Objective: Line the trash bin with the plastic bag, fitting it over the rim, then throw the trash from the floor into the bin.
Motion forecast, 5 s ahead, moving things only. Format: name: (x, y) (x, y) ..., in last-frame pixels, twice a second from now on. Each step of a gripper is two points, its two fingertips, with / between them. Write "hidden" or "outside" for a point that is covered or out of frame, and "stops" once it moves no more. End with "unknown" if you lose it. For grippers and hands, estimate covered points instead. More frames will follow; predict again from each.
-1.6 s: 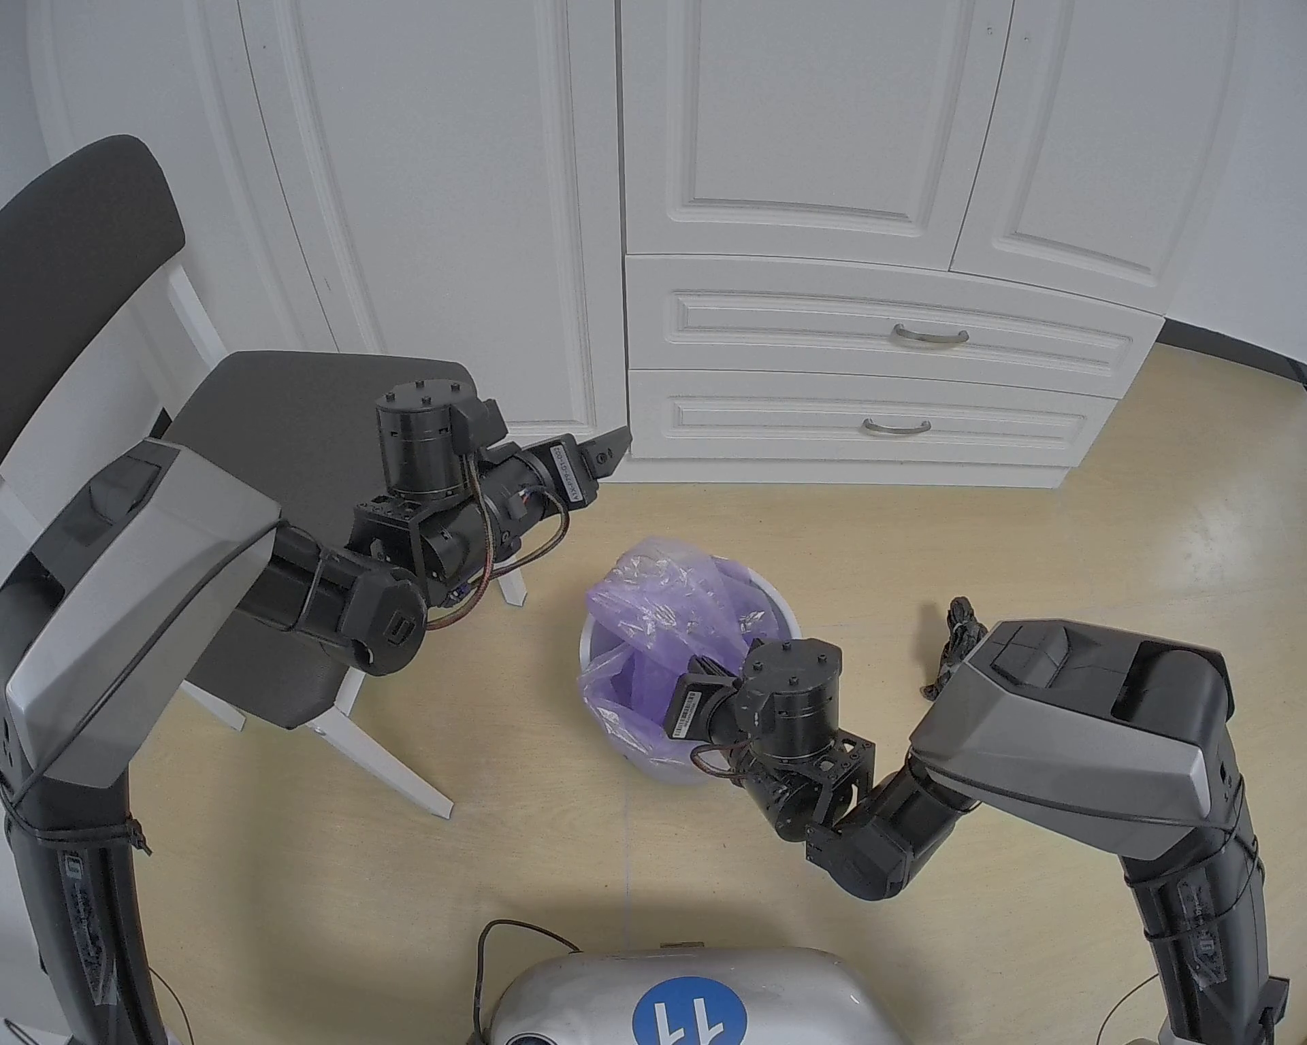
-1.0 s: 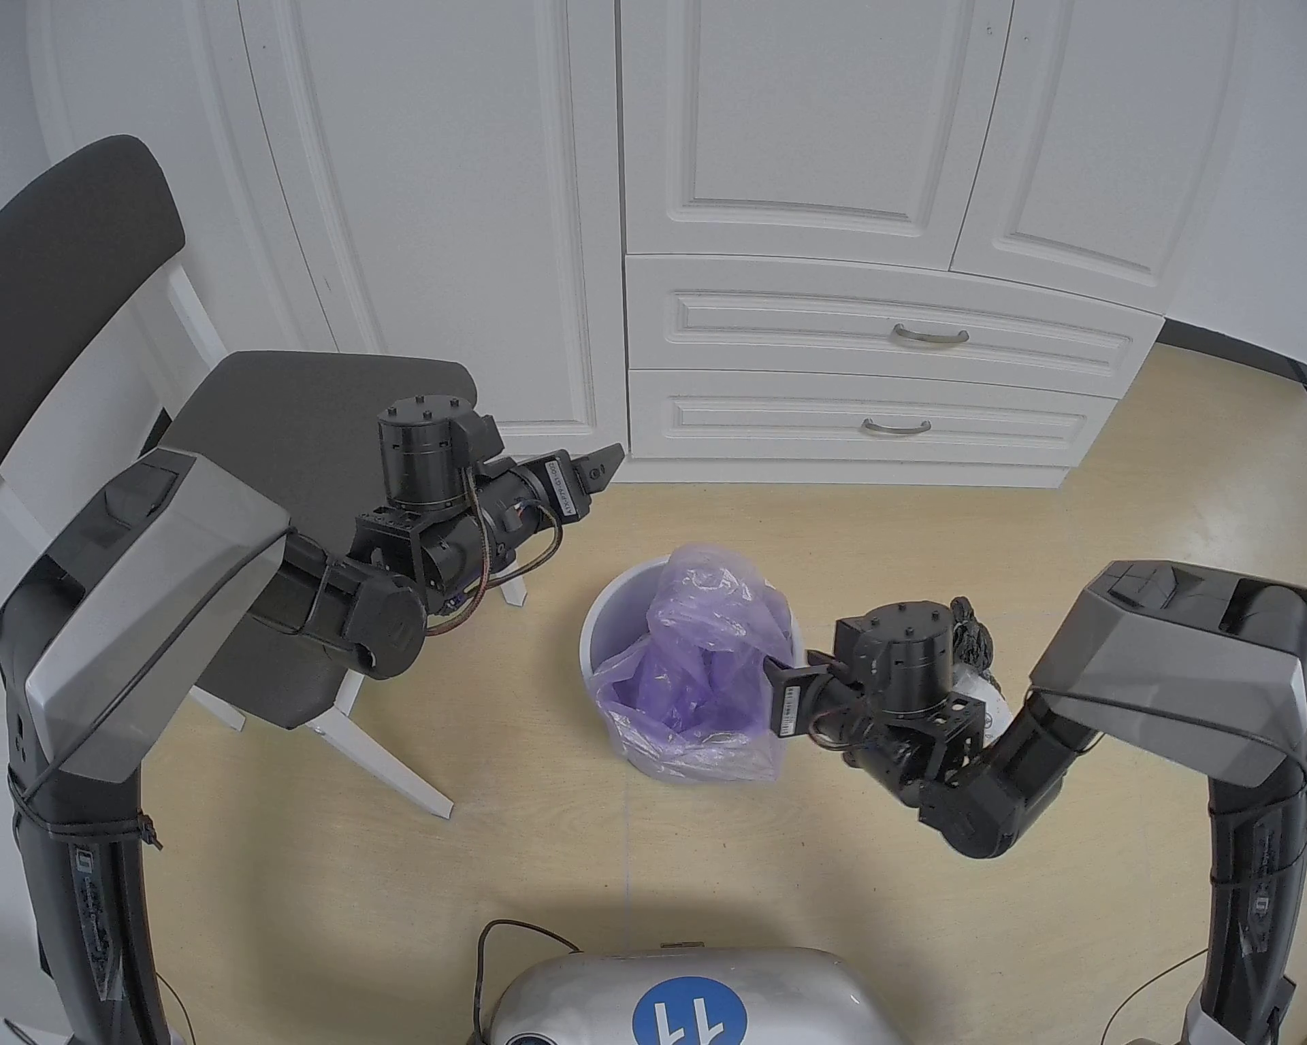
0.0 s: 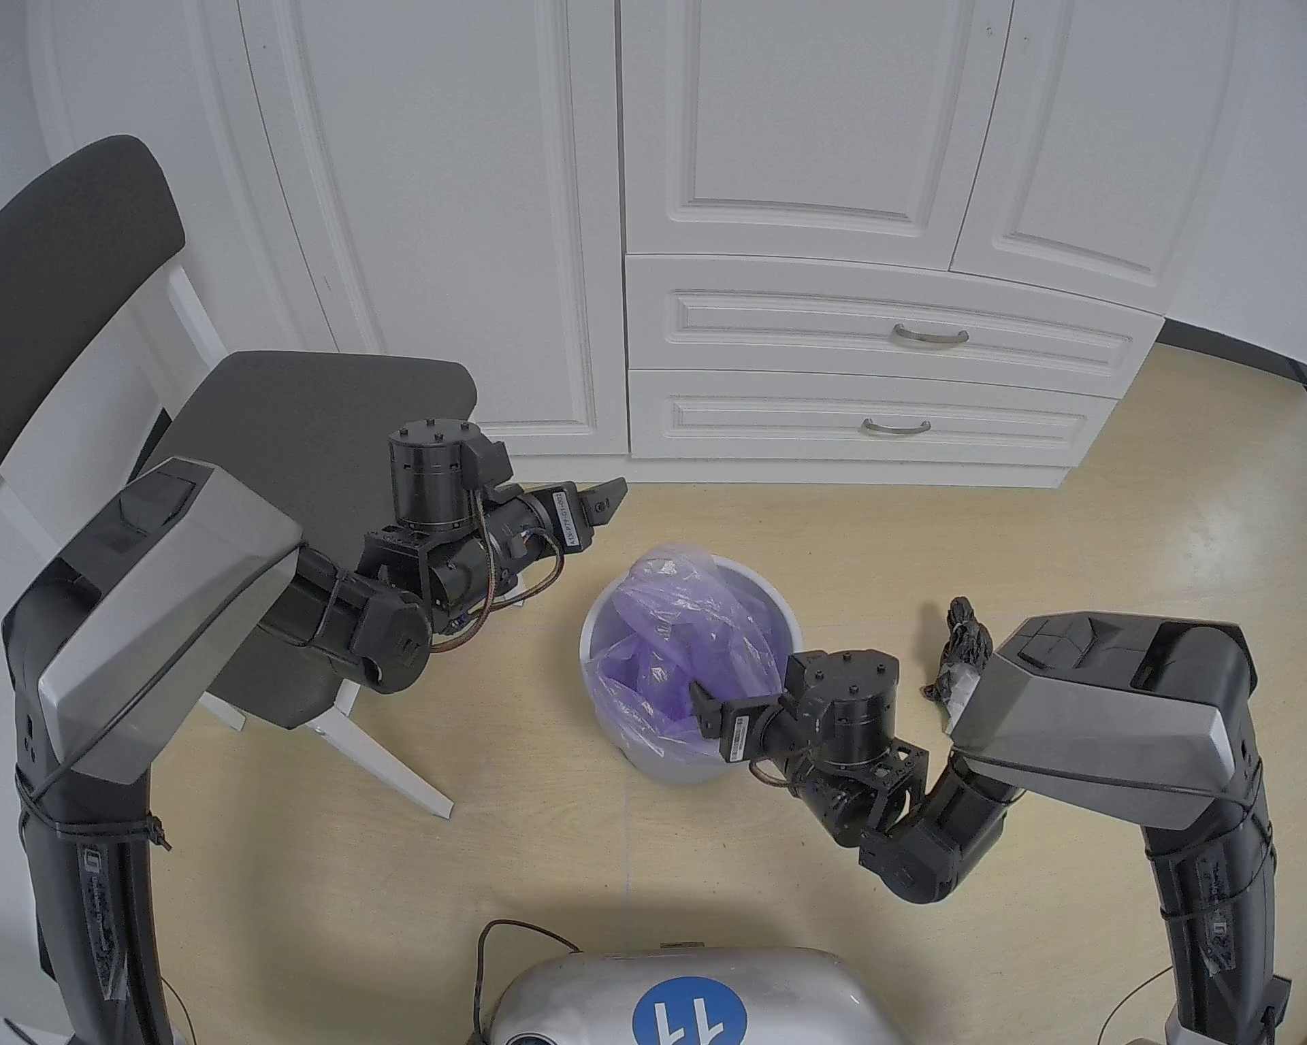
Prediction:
purple plastic bag: (680, 657) (679, 652) (681, 650) (682, 651) (683, 651) (684, 651) (684, 651) (684, 651) (688, 638) (694, 629) (701, 626)
robot's left gripper: (530, 499)/(620, 483) (529, 496)/(618, 480) (530, 497)/(619, 481) (523, 527)/(613, 523) (525, 646)/(610, 672) (584, 637)/(673, 642) (593, 661)/(680, 668) (622, 667)/(627, 668) (603, 631)/(608, 631) (614, 623)/(619, 623) (624, 639)/(629, 640)
robot's right gripper: (698, 681)/(793, 669) (753, 651)/(757, 651) (704, 653)/(787, 655) (710, 674)/(799, 675) (727, 663)/(819, 663) (733, 657)/(825, 657) (737, 662)/(830, 661) (739, 661)/(831, 661) (744, 652)/(836, 654) (760, 630)/(851, 635) (772, 612)/(855, 647)

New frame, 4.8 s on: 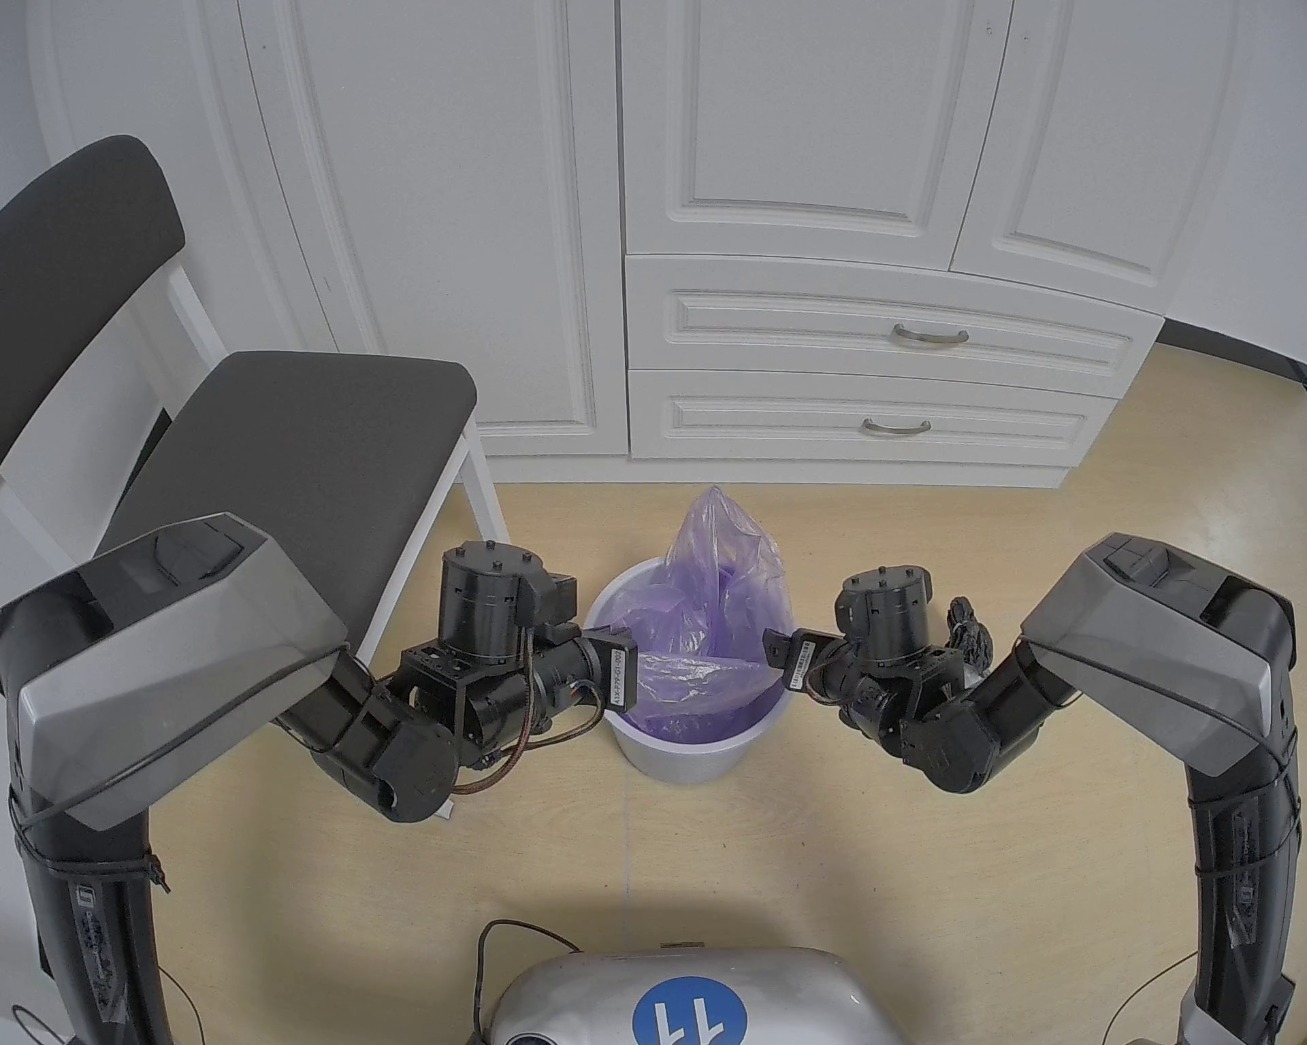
purple plastic bag: (698, 627) (705, 624) (712, 622) (715, 624) (703, 633) (679, 648) (678, 646) (695, 638) stops
robot's left gripper: (623, 632)/(628, 633) (628, 650)/(633, 651) (647, 663)/(652, 665) (644, 664)/(649, 666) (599, 687)/(647, 713) (536, 685)/(628, 744) (550, 582)/(641, 599) (558, 625)/(643, 652) (575, 707)/(659, 755) (581, 650)/(673, 690) (603, 609)/(693, 623)
robot's right gripper: (772, 635)/(859, 653) (768, 585)/(849, 627) (750, 614)/(832, 655) (796, 638)/(801, 640) (782, 635)/(786, 637) (738, 678)/(742, 679) (705, 696)/(710, 698) (766, 612)/(771, 613) (784, 597)/(788, 598) (763, 617)/(768, 618) (745, 615)/(750, 616)

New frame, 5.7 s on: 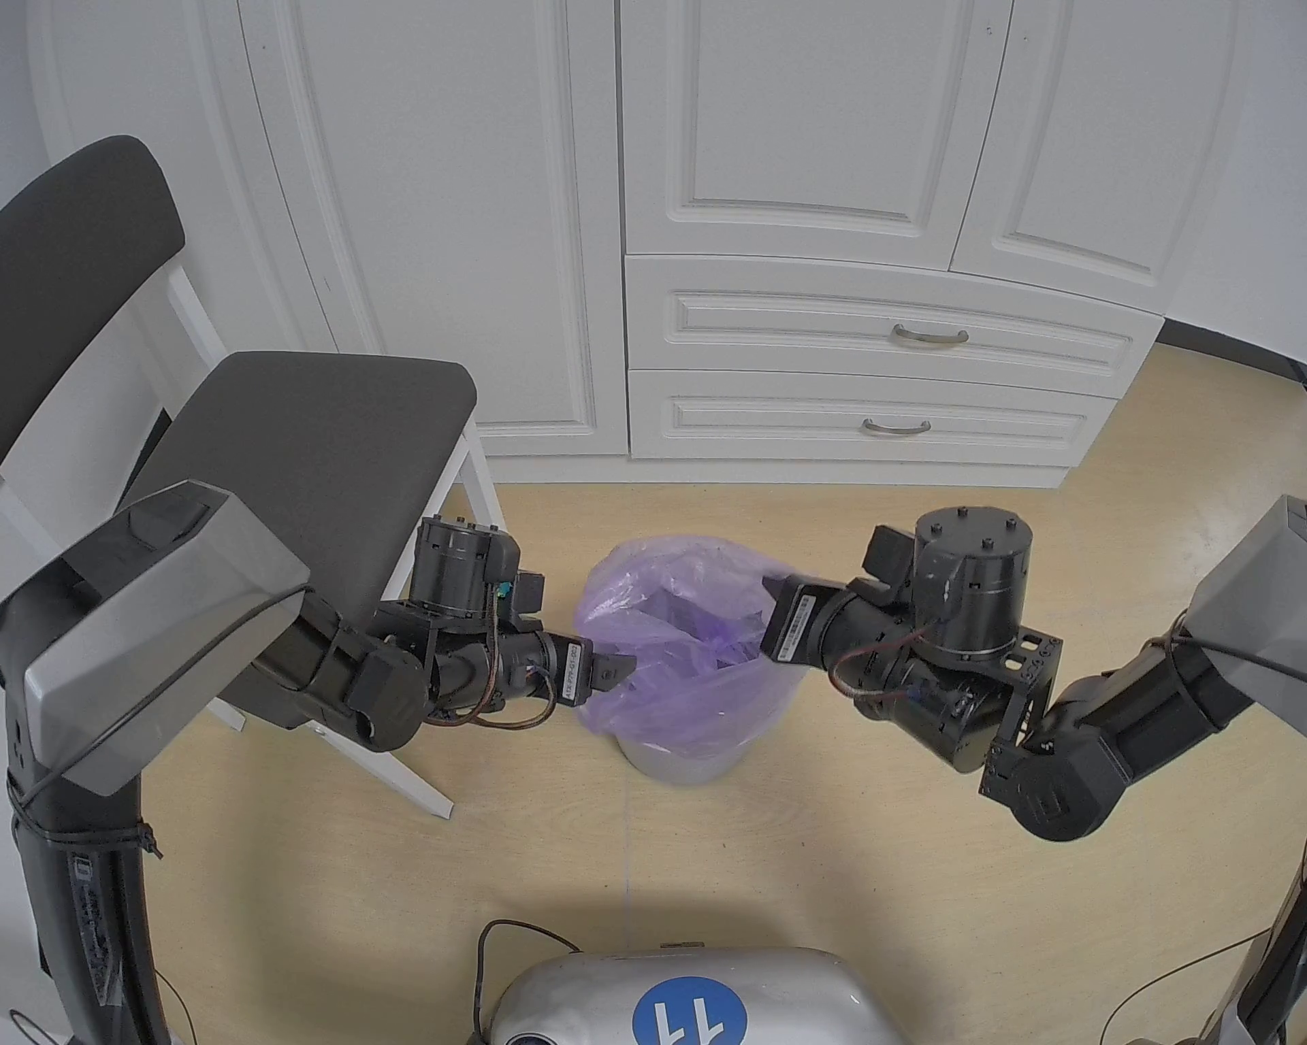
purple plastic bag: (688, 645) (703, 637) (703, 639) (703, 639) (699, 643) (697, 640) (698, 643) (702, 653) (707, 661) (721, 659) (729, 651)
robot's left gripper: (540, 637)/(630, 659) (601, 709)/(693, 747) (626, 750)/(717, 795) (558, 633)/(654, 667) (567, 614)/(664, 621) (600, 617)/(700, 600) (586, 603)/(671, 586) (614, 578)/(619, 577) (567, 603)/(572, 604) (591, 593)/(596, 594) (650, 629)/(655, 630)
robot's right gripper: (771, 577)/(776, 578) (782, 523)/(787, 525) (778, 525)/(783, 527) (776, 536)/(781, 537) (752, 531)/(757, 533) (726, 546)/(731, 547) (731, 547)/(737, 549) (754, 564)/(760, 565) (801, 549)/(805, 550) (811, 534)/(815, 535) (774, 529)/(863, 549)

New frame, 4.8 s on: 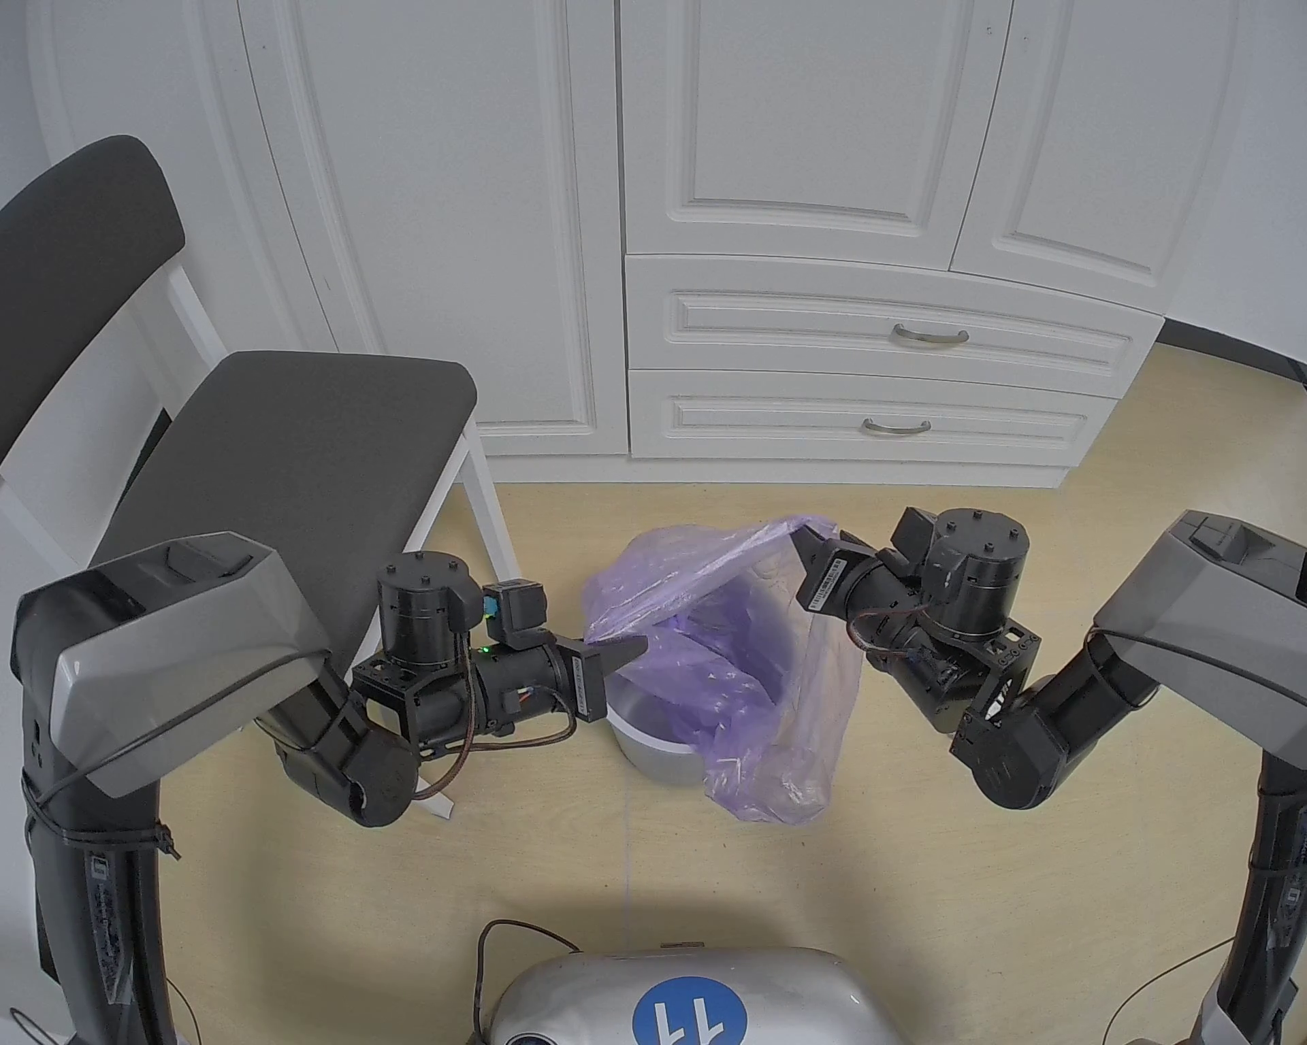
purple plastic bag: (729, 657) (734, 656) (734, 662) (727, 672) (718, 670) (720, 671) (726, 680) (717, 690) (709, 696) (707, 704) (704, 719)
robot's left gripper: (641, 640)/(645, 641) (673, 625)/(678, 625) (648, 628)/(653, 627) (618, 618)/(622, 617) (599, 611)/(603, 609) (591, 592)/(595, 590) (593, 593)/(598, 591) (565, 645)/(571, 644) (537, 661)/(542, 660) (532, 720)/(537, 721) (511, 731)/(515, 732)
robot's right gripper: (796, 526)/(841, 538) (781, 577)/(873, 591) (776, 547)/(858, 580) (807, 632)/(873, 646) (829, 631)/(892, 641) (783, 626)/(875, 622) (748, 725)/(845, 686) (790, 678)/(879, 656) (818, 652)/(905, 633) (842, 616)/(926, 608) (865, 652)/(950, 639)

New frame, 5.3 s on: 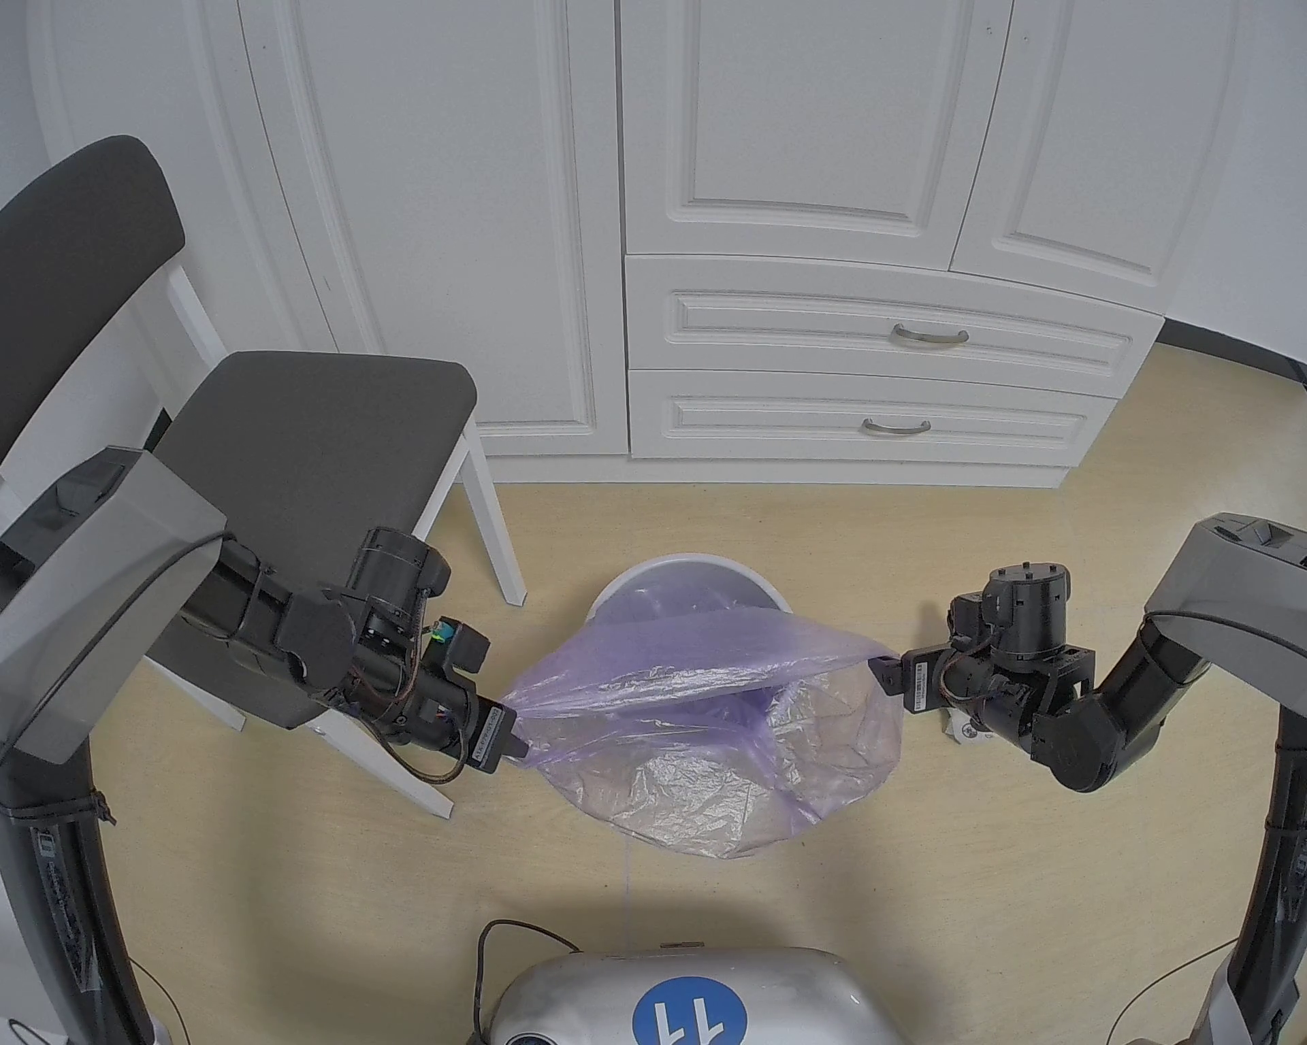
purple plastic bag: (707, 723) (706, 713) (705, 704) (701, 714) (696, 723) (690, 732) (680, 733) (674, 727) (673, 728) (671, 728) (688, 699)
robot's left gripper: (522, 748)/(526, 750) (536, 745)/(540, 746) (549, 718)/(554, 718) (514, 752)/(545, 764) (486, 726)/(553, 773) (508, 757)/(561, 821) (521, 751)/(562, 808) (528, 748)/(572, 795) (530, 717)/(573, 786) (543, 708)/(587, 775) (554, 656)/(623, 668)
robot's right gripper: (875, 658)/(961, 641) (827, 648)/(912, 641) (801, 590)/(883, 606) (779, 636)/(868, 641) (782, 658)/(875, 650) (785, 671)/(878, 661) (730, 679)/(822, 676) (641, 673)/(731, 693) (646, 668)/(732, 695) (684, 660)/(770, 690) (707, 730)/(802, 718)

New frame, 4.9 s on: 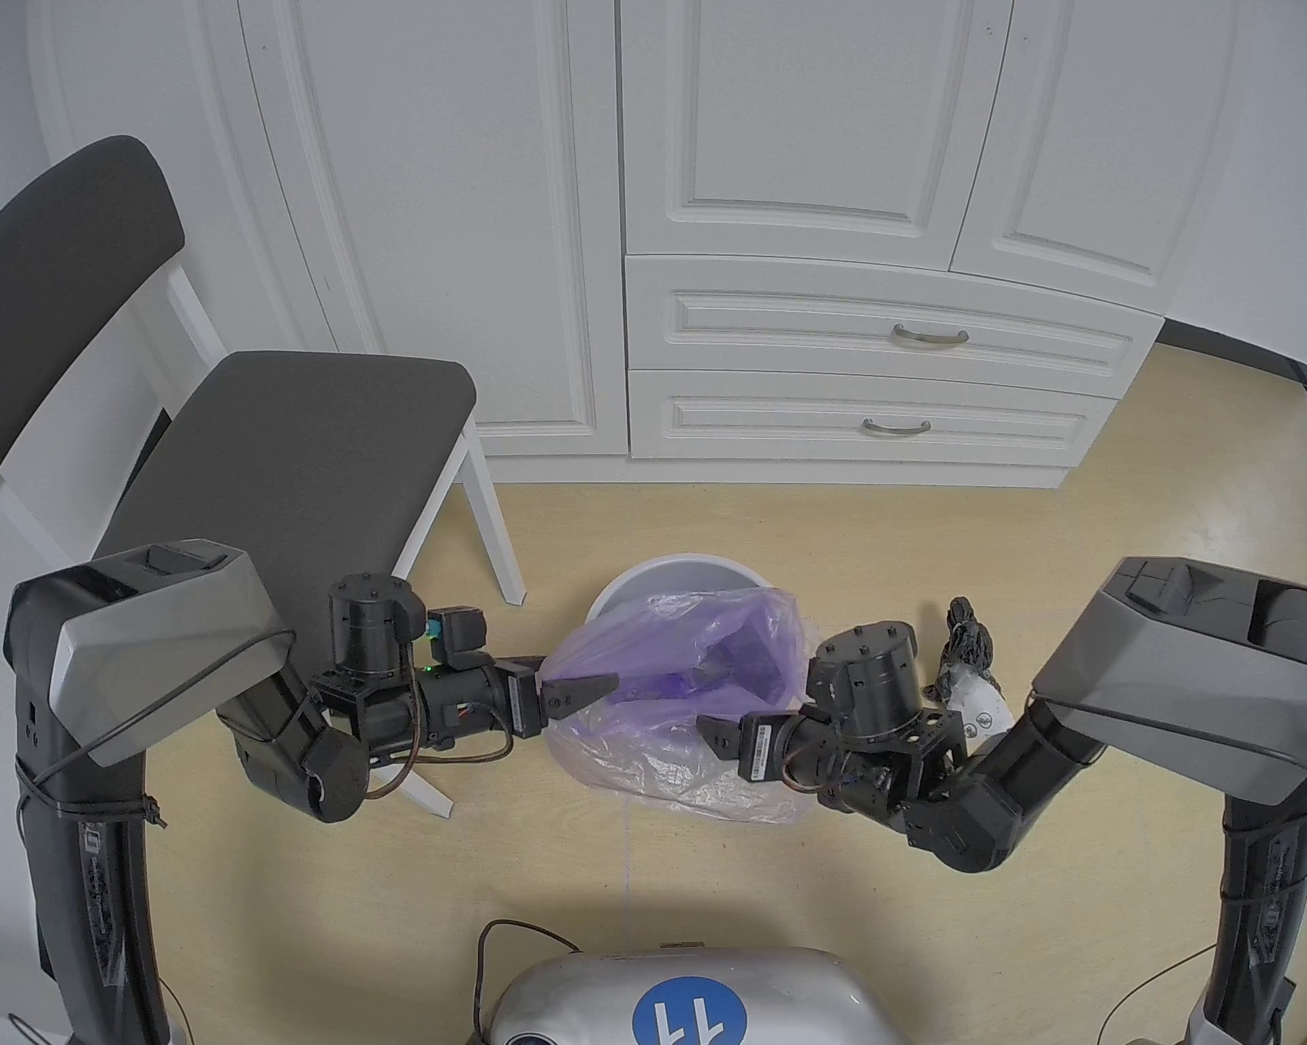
purple plastic bag: (684, 702) (701, 688) (710, 684) (707, 678) (709, 678) (698, 665) (707, 669) (701, 673) (699, 678) (702, 686) (694, 691)
robot's left gripper: (548, 661)/(615, 677) (556, 653)/(627, 662) (545, 648)/(617, 655) (537, 651)/(608, 662) (524, 646)/(595, 656) (491, 617)/(559, 623) (511, 633)/(581, 641) (512, 633)/(582, 642) (512, 632)/(582, 640) (514, 624)/(585, 633) (507, 599)/(579, 608)
robot's right gripper: (705, 723)/(800, 720) (673, 726)/(768, 676) (619, 813)/(679, 727) (608, 738)/(660, 673) (665, 725)/(668, 721) (697, 740)/(700, 737) (654, 822)/(702, 750) (606, 755)/(672, 667) (622, 679)/(656, 643) (653, 682)/(656, 679) (658, 703)/(661, 700)

